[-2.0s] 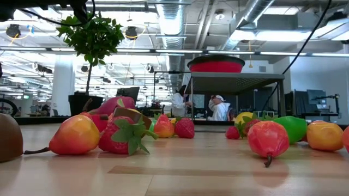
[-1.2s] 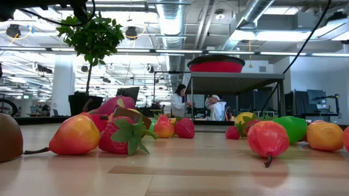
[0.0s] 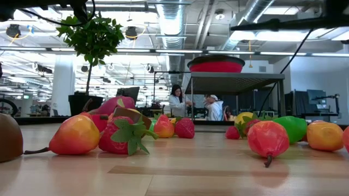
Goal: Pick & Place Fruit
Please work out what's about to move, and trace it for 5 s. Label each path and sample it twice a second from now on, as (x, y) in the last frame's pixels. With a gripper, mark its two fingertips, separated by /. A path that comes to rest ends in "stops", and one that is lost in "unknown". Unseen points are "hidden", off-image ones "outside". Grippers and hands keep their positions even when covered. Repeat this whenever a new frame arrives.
long black utensil: (293, 23) (250, 45) (228, 56) (227, 62) (225, 65) hidden hidden hidden hidden hidden hidden
robot's right gripper: (325, 28)/(325, 31) (277, 50)/(275, 50) (253, 61)/(250, 61) (250, 64)/(248, 64) (249, 69)/(247, 68) (249, 68)/(245, 67) (244, 47)/(243, 47) (251, 9)/(250, 10) (241, 15)/(241, 15) (239, 17)/(239, 17) (238, 18)/(238, 18)

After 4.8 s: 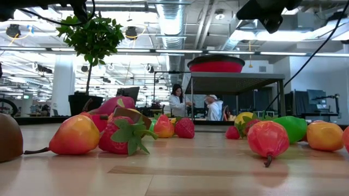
robot's right gripper: (239, 17)/(238, 17) (236, 19)/(236, 20) (235, 21)/(234, 21) (235, 20)/(235, 20) (236, 48)/(236, 48) (248, 97)/(248, 97) (270, 91)/(270, 91) (289, 106)/(289, 106) (283, 101)/(283, 101) (291, 126)/(283, 123) (289, 106)/(275, 104)

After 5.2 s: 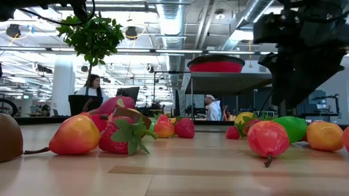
red-yellow toy pear: hidden hidden (276, 121) (267, 93) (240, 35) (220, 18) (212, 35) hidden hidden hidden hidden
robot's right gripper: (285, 108)/(273, 106) (288, 139)/(276, 133) (284, 131)/(276, 128) (275, 101)/(269, 101) (241, 36)/(238, 40) (214, 16)/(214, 19) (207, 39)/(209, 40) (206, 75)/(208, 74) (206, 66)/(209, 66) (208, 62)/(213, 61) (212, 39)/(214, 39)

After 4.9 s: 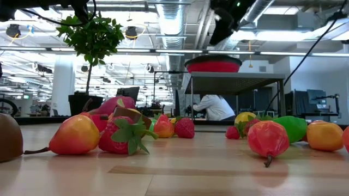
robot's right gripper: (210, 42)/(213, 43) (226, 30)/(227, 31) (232, 14)/(232, 14) outside outside (228, 12)/(228, 12) (251, 21)/(251, 21) (256, 50)/(256, 50) (295, 85)/(295, 85) (320, 101)/(320, 101) (313, 96)/(312, 96)

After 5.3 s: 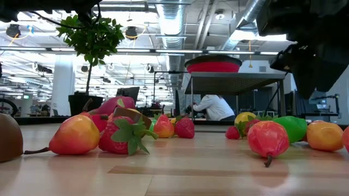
red-yellow toy pear: (315, 132) (314, 132) (313, 131) (312, 130) (310, 128) (309, 126) (274, 75) (240, 18) (210, 16) (215, 39) hidden
green toy fruit: (288, 130) (288, 130) (288, 130) (287, 130) (286, 130) (285, 130) (281, 129) stops
toy strawberry with leaves: (255, 130) (255, 130) (255, 130) (255, 130) (255, 130) (255, 130) (244, 134) stops
robot's right gripper: (319, 92)/(302, 100) (327, 122)/(307, 127) (326, 142)/(309, 141) (317, 134)/(311, 135) (315, 134)/(309, 134) (308, 127)/(305, 129) (275, 74)/(273, 78) (235, 6)/(234, 13) (210, 16)/(210, 20) (214, 39)/(214, 41) (216, 60)/(218, 60)

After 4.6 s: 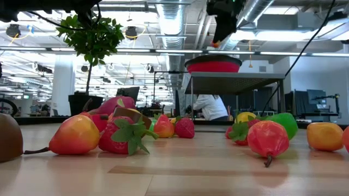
robot's right gripper: (215, 43)/(216, 44) (217, 61)/(219, 62) (213, 60)/(216, 62) (216, 47)/(217, 48) (241, 31)/(241, 32) outside (249, 23)/(249, 23) (275, 51)/(275, 51) (307, 66)/(307, 66) (313, 77)/(312, 77) (302, 74)/(300, 78)

